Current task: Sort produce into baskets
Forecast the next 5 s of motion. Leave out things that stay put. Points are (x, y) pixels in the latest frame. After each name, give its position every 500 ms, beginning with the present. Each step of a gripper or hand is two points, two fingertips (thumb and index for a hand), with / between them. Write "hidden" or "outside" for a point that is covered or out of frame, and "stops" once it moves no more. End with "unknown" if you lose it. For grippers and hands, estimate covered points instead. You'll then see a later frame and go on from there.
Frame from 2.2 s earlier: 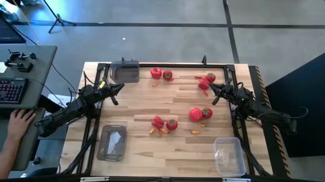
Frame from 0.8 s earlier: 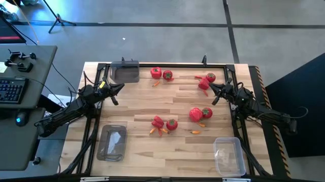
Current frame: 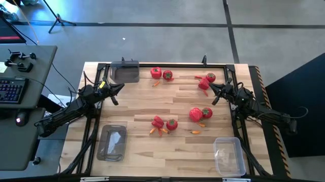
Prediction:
robot's left gripper: (124, 85)/(124, 85) (124, 87)/(124, 87) (132, 92)/(132, 92) (142, 103)/(142, 103) (149, 113)/(148, 116) (153, 116)/(152, 120) (152, 117)/(151, 120) (152, 116)/(152, 119) (151, 110)/(150, 115) (158, 106)/(157, 112) (164, 105)/(164, 110)

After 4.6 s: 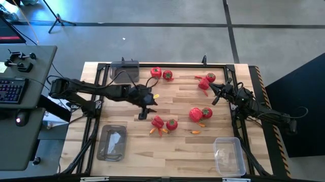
robot's left gripper: (157, 105)/(157, 111) (166, 112)/(165, 117) (170, 118)/(171, 124) (170, 115)/(172, 120) (170, 118)/(172, 122) (171, 119)/(172, 121) (171, 119)/(173, 122) (171, 120)/(172, 123) (172, 121)/(172, 121) (173, 117)/(173, 117) (172, 114)/(172, 114)

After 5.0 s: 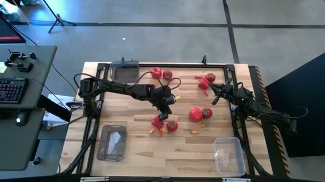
red tomato: (172, 125) (172, 125) (173, 125) (173, 125) (175, 125) (175, 125) (175, 124) (175, 117) (173, 106) (166, 97) (160, 80)
robot's left gripper: (172, 114)/(172, 114) (173, 122)/(172, 129) (174, 119)/(174, 128) (173, 120)/(172, 129) (174, 120)/(174, 129) (175, 121)/(174, 128) (173, 120)/(173, 126) (175, 112)/(174, 118) (173, 100)/(173, 105) (166, 94)/(167, 99) (157, 74)/(158, 77)

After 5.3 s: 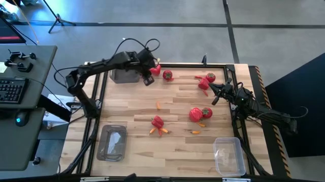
hand on the left: outside outside (127, 172)/(121, 166) (128, 162)/(123, 156) (127, 160)/(123, 155) (127, 162)/(124, 158) (127, 166)/(125, 161) (127, 169)/(125, 164) (131, 171)/(128, 165) (133, 170)/(128, 163) (132, 166)/(127, 159)
robot's left gripper: (149, 73)/(150, 75) (147, 73)/(148, 74) (144, 65)/(147, 72) (143, 61)/(145, 68) (143, 62)/(145, 68) (145, 63)/(145, 67) (146, 58)/(147, 60) (146, 67)/(147, 70) (146, 68)/(147, 75) stops

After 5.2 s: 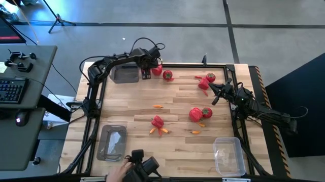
red tomato: (147, 72) (147, 72) (147, 72) (147, 72) (146, 72) (146, 72) (146, 72) (147, 71) (147, 70) (147, 69) (145, 64)
hand on the left: (132, 164)/(127, 158) (130, 164)/(127, 158) (129, 166)/(126, 161) (129, 168)/(126, 163) (130, 169)/(126, 164) (131, 170)/(126, 164) (131, 169)/(127, 163) (128, 167)/(127, 161) (126, 167)/(127, 160) (125, 167)/(126, 161) outside
robot's left gripper: (145, 66)/(146, 72) (146, 67)/(146, 72) (146, 68)/(146, 71) (146, 68)/(147, 71) (147, 70)/(148, 71) (147, 70)/(148, 73) (145, 67)/(147, 74) (146, 66)/(148, 73) (147, 68)/(149, 72) (146, 67)/(147, 70) (147, 58)/(149, 62)

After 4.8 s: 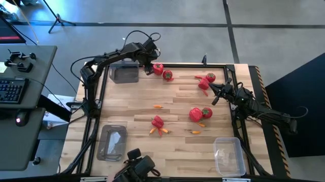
red tomato: (148, 68) (140, 65) (132, 67) (132, 69) (134, 70) (134, 71) hidden (134, 71) stops
robot's left gripper: (148, 62)/(150, 66) (136, 59)/(139, 62) (132, 65)/(135, 66) (131, 63)/(135, 65) (131, 63)/(137, 66) (135, 57)/(139, 60) (155, 66)/(156, 67) (159, 80)/(159, 80) (158, 84)/(158, 84) stops
robot's right gripper: (209, 84)/(209, 84) (208, 84)/(208, 84) (208, 84)/(208, 84) (208, 84)/(208, 84) (208, 84)/(208, 84) (209, 84)/(209, 84) (209, 84)/(209, 84) (208, 84)/(208, 84) (211, 80)/(211, 80) (211, 80)/(211, 80) (209, 82)/(215, 79)

